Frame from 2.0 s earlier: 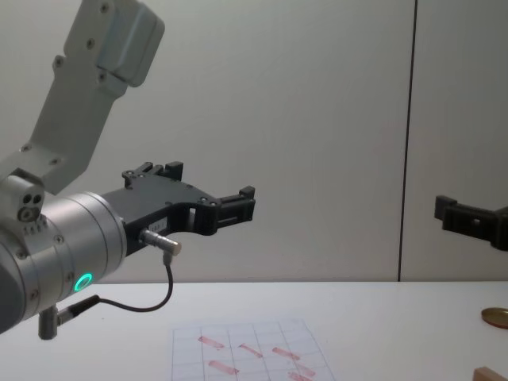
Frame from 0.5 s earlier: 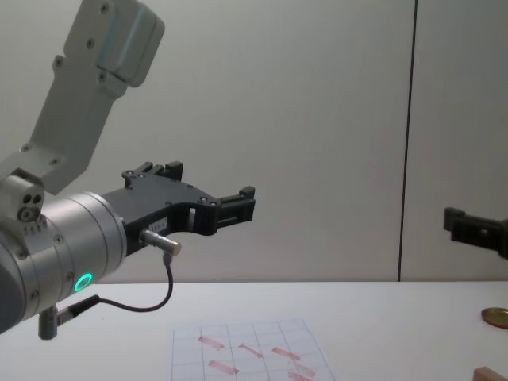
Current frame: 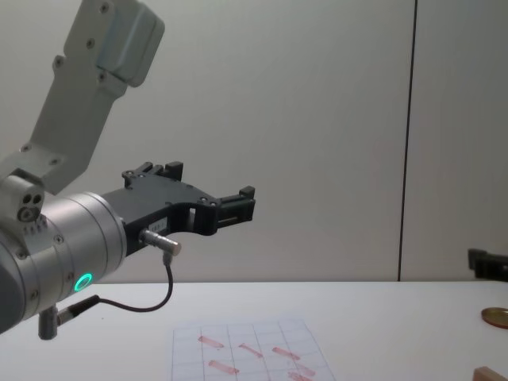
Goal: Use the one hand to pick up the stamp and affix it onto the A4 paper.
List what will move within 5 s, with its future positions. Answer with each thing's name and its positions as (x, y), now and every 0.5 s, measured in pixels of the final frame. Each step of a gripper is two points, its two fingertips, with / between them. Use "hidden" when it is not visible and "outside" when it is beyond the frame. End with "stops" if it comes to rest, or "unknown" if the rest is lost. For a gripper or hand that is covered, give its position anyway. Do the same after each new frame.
wooden stamp: (492, 379) (492, 379) hidden hidden hidden (491, 379) (487, 371) (483, 367) (482, 371) (483, 377) (483, 379)
robot's right gripper: (465, 259)/outside (475, 294)/outside (469, 335)/outside (461, 362)/outside (460, 379)/(503, 371) outside/(489, 379) (469, 367)/(482, 363) (461, 360)/(473, 355) (463, 368)/(476, 362) (465, 379)/(478, 373) outside

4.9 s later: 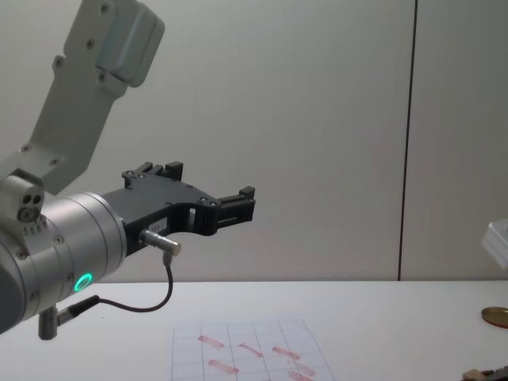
wooden stamp: (483, 379) (482, 379) (482, 379) (476, 374) (450, 338) (412, 291) (362, 311) (333, 349) (326, 375) (326, 379) (326, 379)
robot's right gripper: outside outside outside outside (432, 328)/(444, 324) (394, 284)/(407, 279) (344, 303)/(356, 298) (314, 346)/(326, 339) (309, 375)/(320, 367) outside/(321, 378) outside

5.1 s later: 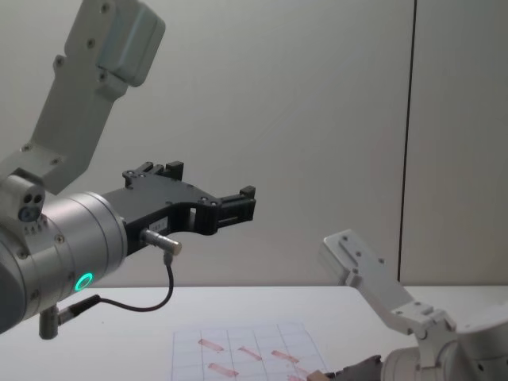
wooden stamp: (326, 379) (326, 379) (326, 379) (325, 379) (314, 337) (326, 302) (375, 304) (431, 321) (458, 354) (466, 377) (466, 379)
robot's right gripper: outside outside outside outside (296, 338)/(308, 332) (308, 302)/(321, 297) (351, 300)/(364, 295) (411, 324)/(424, 319) (441, 356)/(454, 352) (442, 379)/(461, 373) (425, 371)/(469, 356)

